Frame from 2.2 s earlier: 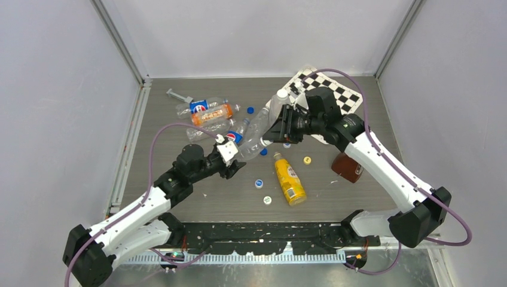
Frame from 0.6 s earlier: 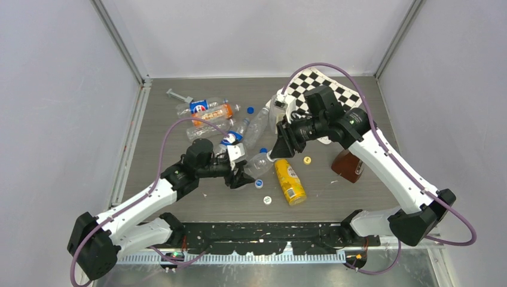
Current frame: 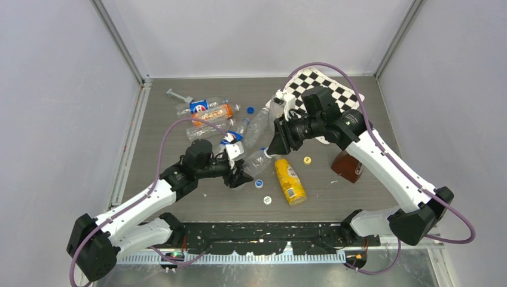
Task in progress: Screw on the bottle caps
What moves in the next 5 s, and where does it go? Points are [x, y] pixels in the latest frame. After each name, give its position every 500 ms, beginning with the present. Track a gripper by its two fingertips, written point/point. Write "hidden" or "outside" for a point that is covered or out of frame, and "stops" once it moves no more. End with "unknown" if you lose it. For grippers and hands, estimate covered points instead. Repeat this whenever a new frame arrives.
clear plastic bottle with blue-and-white cap: [256, 163] [252, 159] [251, 154] [252, 152] [255, 149] stops
robot's left gripper: [250, 166]/[254, 177] [244, 161]/[249, 172] [241, 156]/[247, 167] [240, 152]/[247, 163] [245, 149]/[251, 161] [248, 150]/[255, 162] [255, 152]/[261, 162] stops
robot's right gripper: [267, 152]/[272, 148] [262, 148]/[268, 147] [261, 143]/[268, 145] [261, 139]/[268, 141] [256, 134]/[272, 140] [261, 123]/[280, 126] [275, 130]/[288, 125] [269, 129]/[278, 124] [269, 128]/[274, 126] stops

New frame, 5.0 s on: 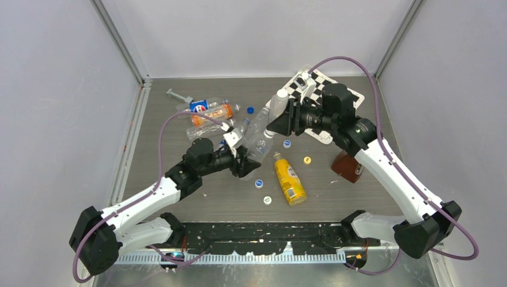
clear plastic bottle with blue-and-white cap: [258, 151] [254, 147] [254, 141] [254, 136] [253, 135] [257, 143] [262, 151] [263, 153] [263, 151] [261, 146] [261, 146]
robot's left gripper: [254, 153]/[260, 162] [249, 152]/[257, 161] [248, 147]/[256, 156] [247, 142]/[256, 150] [247, 140]/[257, 148] [250, 150]/[259, 158] [262, 154]/[268, 164] [264, 154]/[270, 164] [265, 152]/[271, 162] [263, 148]/[269, 157] [260, 147]/[267, 156]
robot's right gripper: [268, 127]/[272, 125] [263, 126]/[267, 126] [260, 120]/[265, 120] [261, 115]/[266, 117] [258, 117]/[270, 123] [268, 124]/[287, 123] [264, 128]/[281, 121] [259, 129]/[272, 119] [258, 130]/[268, 119] [259, 131]/[270, 120] [262, 131]/[273, 119]

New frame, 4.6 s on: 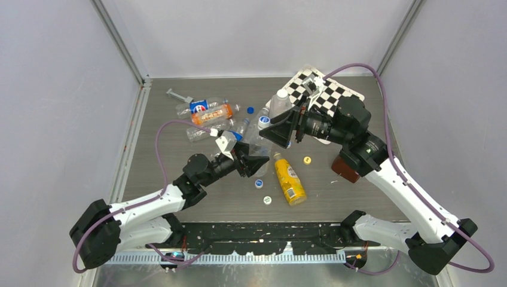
robot's left gripper: [261, 147]/[268, 156] [262, 149]/[268, 158] [266, 152]/[272, 162] [265, 150]/[271, 159] [261, 147]/[269, 156] [253, 143]/[262, 150] [251, 148]/[259, 156] [260, 152]/[265, 161] [261, 151]/[267, 161] [261, 151]/[267, 160] [249, 139]/[257, 149]
robot's right gripper: [261, 131]/[271, 120] [262, 130]/[273, 118] [257, 128]/[266, 117] [257, 128]/[266, 116] [258, 126]/[267, 115] [259, 132]/[266, 121] [276, 119]/[285, 111] [269, 123]/[274, 119] [270, 124]/[273, 121] [270, 123]/[273, 120] [274, 117]/[277, 118]

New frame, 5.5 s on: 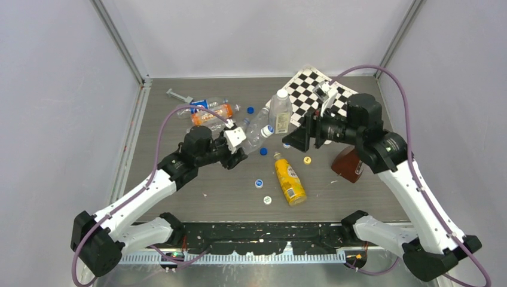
clear plastic bottle with blue-and-white cap: [254, 141] [257, 154] [258, 162] [258, 162] [258, 162] [258, 160] [258, 159] [259, 160] [260, 163] [258, 163] [253, 158]
robot's left gripper: [241, 143]/[247, 155] [246, 160]/[248, 172] [247, 163]/[248, 175] [247, 163]/[248, 175] [245, 161]/[247, 173] [236, 146]/[242, 158] [238, 152]/[243, 164] [245, 160]/[248, 172] [248, 163]/[250, 176] [245, 163]/[248, 175] [235, 153]/[239, 165]
robot's right gripper: [283, 139]/[294, 131] [289, 164]/[290, 143] [279, 165]/[276, 147] [276, 161]/[273, 148] [273, 160]/[272, 151] [264, 144]/[270, 145] [280, 159]/[286, 137] [280, 169]/[277, 149] [278, 167]/[275, 152] [274, 165]/[273, 157] [263, 155]/[269, 155]

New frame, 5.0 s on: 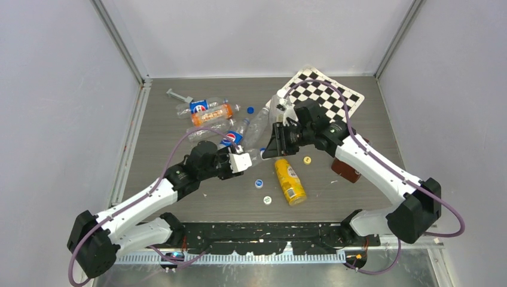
clear plastic bottle with blue-and-white cap: [252, 158] [258, 159] [261, 168] [261, 171] [260, 172] [256, 166] [256, 160] [260, 167] [263, 173] [263, 172] [258, 166]
robot's left gripper: [236, 154]/[240, 166] [238, 155]/[242, 167] [248, 167]/[249, 179] [249, 172]/[250, 184] [248, 173]/[249, 185] [240, 162]/[243, 174] [239, 156]/[243, 168] [247, 164]/[249, 176] [252, 169]/[253, 182] [252, 169]/[253, 182] [247, 162]/[249, 175]
robot's right gripper: [264, 155]/[270, 155] [278, 161]/[285, 146] [282, 173]/[281, 156] [279, 177]/[276, 162] [277, 171]/[277, 169] [272, 159]/[276, 157] [276, 157]/[286, 152] [287, 175]/[286, 155] [283, 176]/[281, 160] [284, 174]/[282, 166] [274, 164]/[278, 160]

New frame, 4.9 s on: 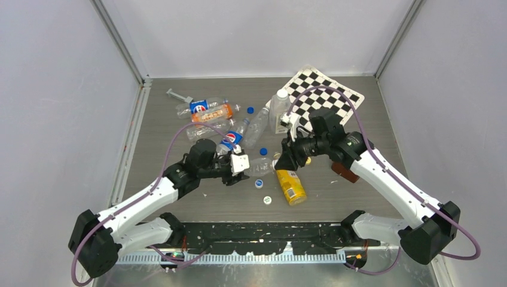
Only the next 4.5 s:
clear plastic bottle with blue-and-white cap: [258, 166] [254, 157] [258, 162] [262, 167] [261, 165] [259, 158] [258, 144] [260, 144] [260, 145] [264, 144]
robot's left gripper: [247, 163]/[250, 176] [242, 153]/[247, 165] [248, 155]/[251, 167] [251, 162]/[253, 175] [251, 164]/[253, 177] [247, 157]/[251, 169] [247, 145]/[255, 156] [251, 147]/[259, 158] [252, 148]/[259, 158] [246, 142]/[256, 154]
robot's right gripper: [275, 166]/[278, 161] [269, 149]/[275, 152] [274, 158]/[284, 140] [282, 174]/[280, 154] [280, 169]/[279, 160] [274, 153]/[279, 152] [270, 140]/[285, 141] [266, 130]/[277, 129] [267, 130]/[272, 129] [275, 121]/[281, 120]

